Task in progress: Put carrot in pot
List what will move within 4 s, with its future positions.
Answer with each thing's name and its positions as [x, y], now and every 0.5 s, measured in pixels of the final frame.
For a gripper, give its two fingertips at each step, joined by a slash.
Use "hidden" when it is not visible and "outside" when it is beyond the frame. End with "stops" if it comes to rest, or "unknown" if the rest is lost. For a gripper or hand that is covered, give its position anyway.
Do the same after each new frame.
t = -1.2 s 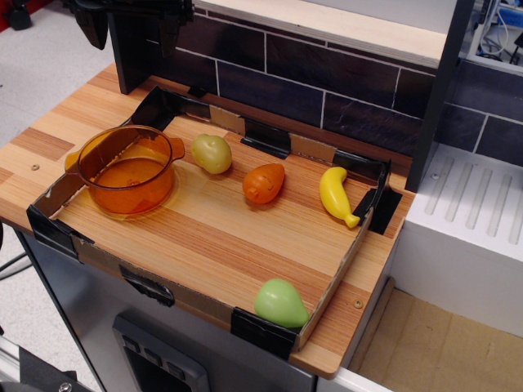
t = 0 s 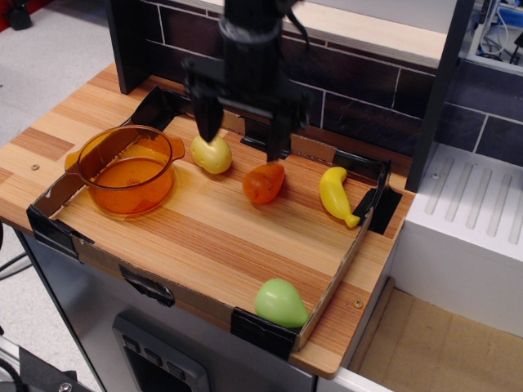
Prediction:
orange toy carrot: [264, 183] [264, 183] [264, 183] [267, 185] [262, 181] [214, 157] [146, 125] [134, 141] [149, 170]
black robot gripper: [208, 142]/[274, 162] [223, 171]/[281, 195] [233, 187]/[288, 212] [240, 192]/[287, 213] [238, 190]/[280, 207] [189, 168]/[234, 181] [124, 138]/[169, 148] [94, 130]/[147, 138] [90, 115]/[153, 124]

